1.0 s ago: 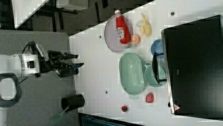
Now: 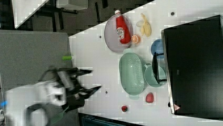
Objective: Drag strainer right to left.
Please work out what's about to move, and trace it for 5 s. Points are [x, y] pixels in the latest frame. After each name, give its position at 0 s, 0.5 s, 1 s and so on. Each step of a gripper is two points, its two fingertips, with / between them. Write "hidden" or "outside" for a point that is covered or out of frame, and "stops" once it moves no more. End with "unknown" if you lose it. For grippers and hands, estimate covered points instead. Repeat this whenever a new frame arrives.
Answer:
green oval strainer: [132, 74] [132, 74] [132, 74] [131, 73] [127, 74] [118, 75] [109, 77] [100, 79] [97, 77] [95, 76] [93, 77]
black robot gripper: [93, 71]/[101, 87] [117, 68]/[122, 82] [131, 66]/[134, 80] [130, 67]/[133, 81] [125, 69]/[128, 82] [117, 70]/[120, 83] [110, 71]/[112, 83] [102, 73]/[103, 84] [99, 72]/[100, 83] [97, 71]/[97, 82] [90, 70]/[91, 81]

